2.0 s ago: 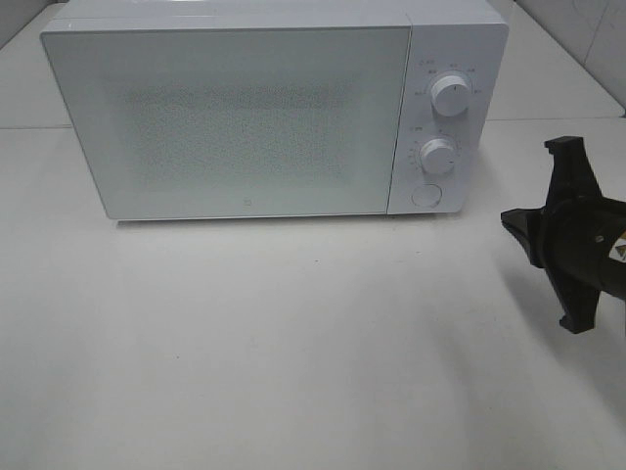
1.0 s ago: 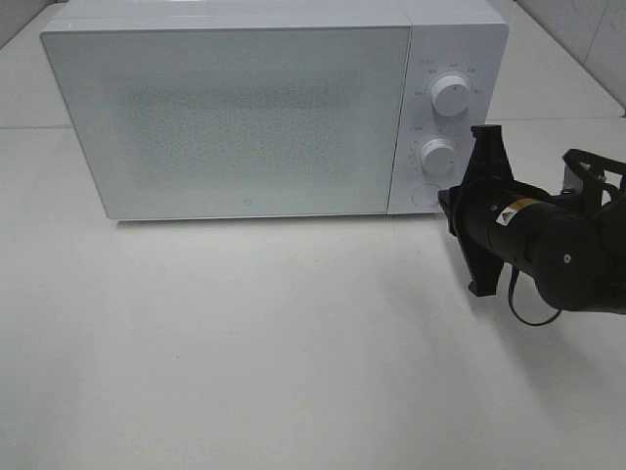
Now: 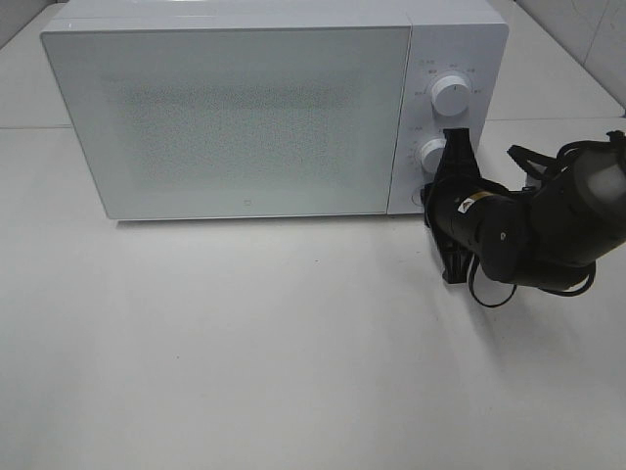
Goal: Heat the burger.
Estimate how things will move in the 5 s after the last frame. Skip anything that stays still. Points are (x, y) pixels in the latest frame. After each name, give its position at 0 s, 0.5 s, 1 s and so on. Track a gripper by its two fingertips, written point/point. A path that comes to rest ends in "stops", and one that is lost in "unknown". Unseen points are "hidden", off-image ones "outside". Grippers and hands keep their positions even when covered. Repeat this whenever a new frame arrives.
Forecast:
white microwave door: (237, 123) (237, 123) (237, 123) (221, 153) (193, 189) (163, 207) (145, 217) stops
right gripper: (422, 191)/(423, 198) (424, 191)/(425, 198) (424, 190)/(425, 197) (423, 190)/(424, 197) (419, 190)/(420, 197) (410, 189)/(411, 196) (406, 200)/(407, 207) (411, 228)/(412, 234) (408, 248)/(410, 255) (418, 242)/(421, 249) (437, 224)/(442, 236)

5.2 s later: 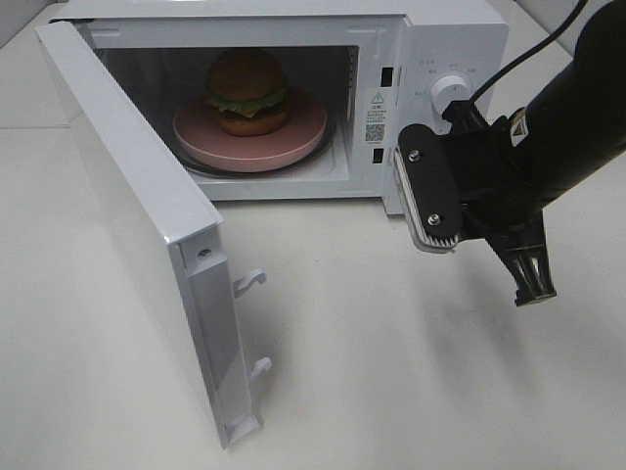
right gripper: (445, 217)/(451, 232) (432, 176)/(447, 281) (378, 140)/(392, 237) (329, 122)/(342, 213) (302, 115)/(313, 201) (286, 110)/(295, 193) (277, 106)/(285, 186) (278, 101)/(287, 178) (270, 108)/(279, 180) (260, 119)/(268, 180) (260, 131)/(266, 177)

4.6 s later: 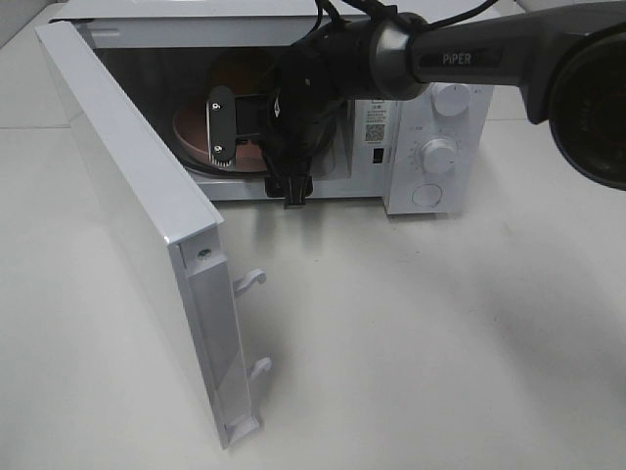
pink plate: (249, 129) (254, 130) (259, 131) (264, 131) (263, 135) (262, 139) (261, 141) (264, 146) (275, 160) (300, 166) (327, 160)
burger with lettuce: (247, 92) (254, 92) (260, 93) (266, 93) (265, 95) (264, 98) (262, 100) (266, 104) (280, 113) (304, 118) (332, 108)
right gripper: (258, 121)/(266, 180) (260, 133)/(266, 177) (261, 145)/(265, 173) (263, 157)/(265, 169) (268, 162)/(270, 173) (274, 166)/(276, 178) (279, 171)/(281, 182) (292, 182)/(294, 193) (315, 203)/(317, 213) (338, 211)/(340, 223) (369, 211)/(371, 224)

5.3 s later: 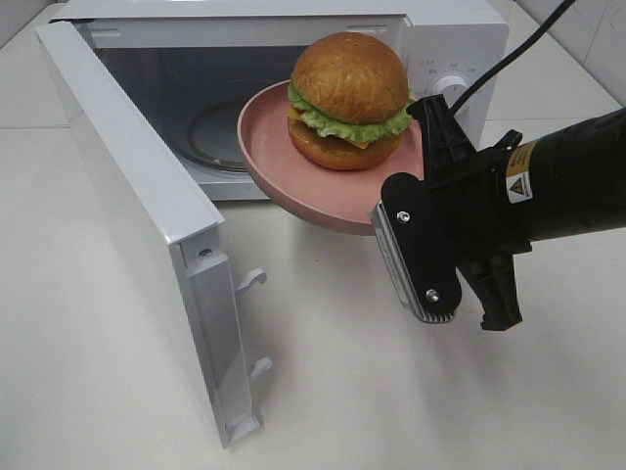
pink plate: (342, 156) (384, 184) (440, 177) (527, 165) (607, 174) (624, 181) (624, 176) (624, 215) (624, 279) hidden hidden
burger with lettuce: (349, 102) (387, 127) (444, 113) (533, 96) (611, 108) (624, 117) hidden hidden hidden hidden hidden
right gripper: (388, 211)/(390, 224) (437, 241)/(439, 256) (487, 252)/(494, 272) (570, 245)/(574, 271) outside outside outside (624, 269)/(624, 286) (624, 304)/(624, 318) (624, 294)/(624, 308) (624, 306)/(624, 320)

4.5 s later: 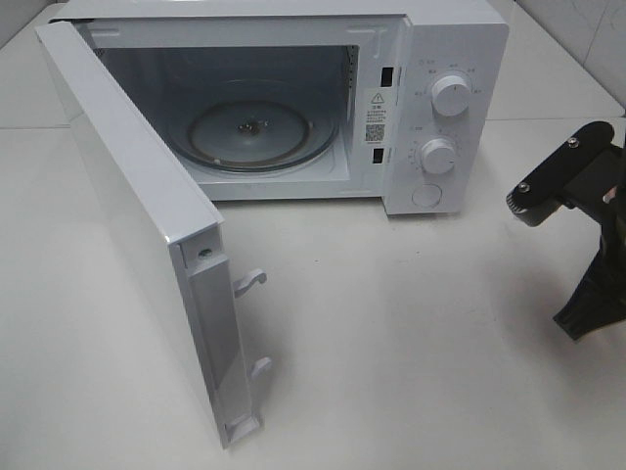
right gripper: (624, 294)/(624, 308) (624, 306)/(624, 320) (624, 318)/(624, 332) (624, 327)/(624, 341) (624, 338)/(624, 357) (624, 311)/(624, 364) (624, 288)/(623, 349) (624, 279)/(624, 343) outside outside outside

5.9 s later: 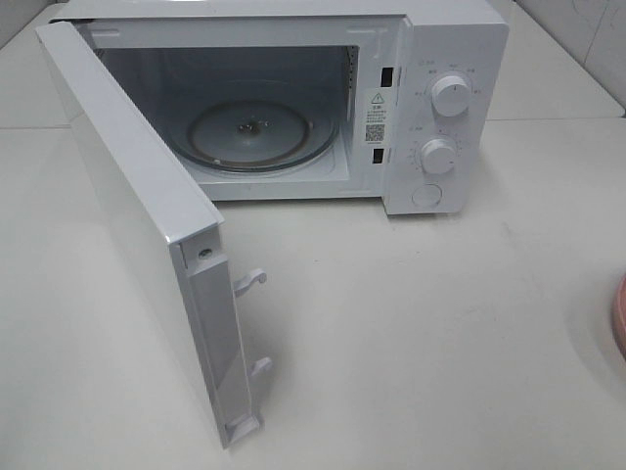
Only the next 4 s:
white microwave door: (145, 217) (145, 217) (145, 217) (145, 217) (145, 217) (145, 217) (145, 217) (145, 217) (179, 202)
left gripper: outside outside outside outside outside outside outside (65, 133)/(66, 145) (108, 152)/(110, 164)

